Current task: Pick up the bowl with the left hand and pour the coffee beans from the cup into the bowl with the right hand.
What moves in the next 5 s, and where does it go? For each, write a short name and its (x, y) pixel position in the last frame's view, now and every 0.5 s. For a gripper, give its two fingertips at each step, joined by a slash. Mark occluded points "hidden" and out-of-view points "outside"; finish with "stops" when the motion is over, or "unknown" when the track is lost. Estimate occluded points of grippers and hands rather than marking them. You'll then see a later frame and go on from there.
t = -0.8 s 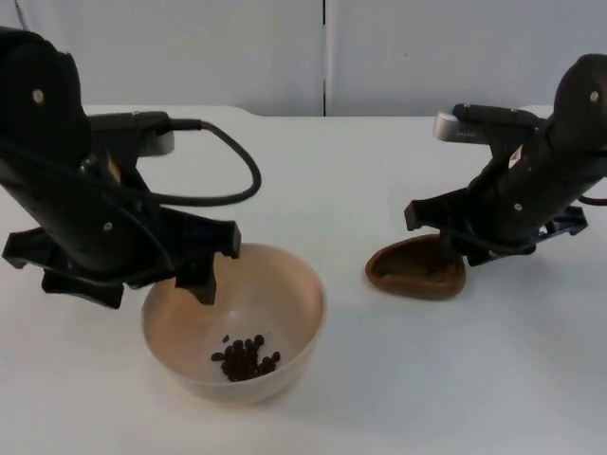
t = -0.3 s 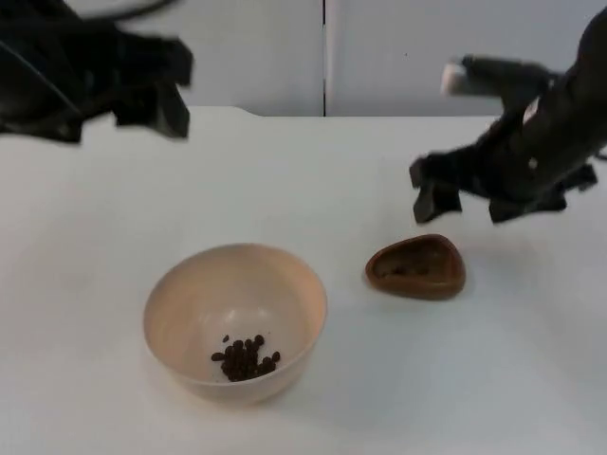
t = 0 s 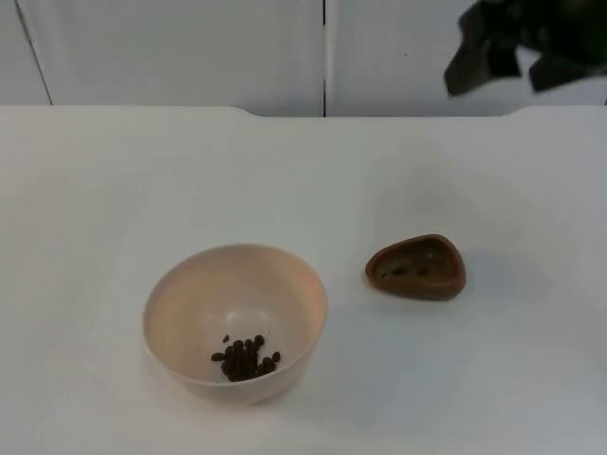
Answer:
robot's right gripper: (470, 85)/(532, 84) outside outside outside outside outside outside outside outside outside outside

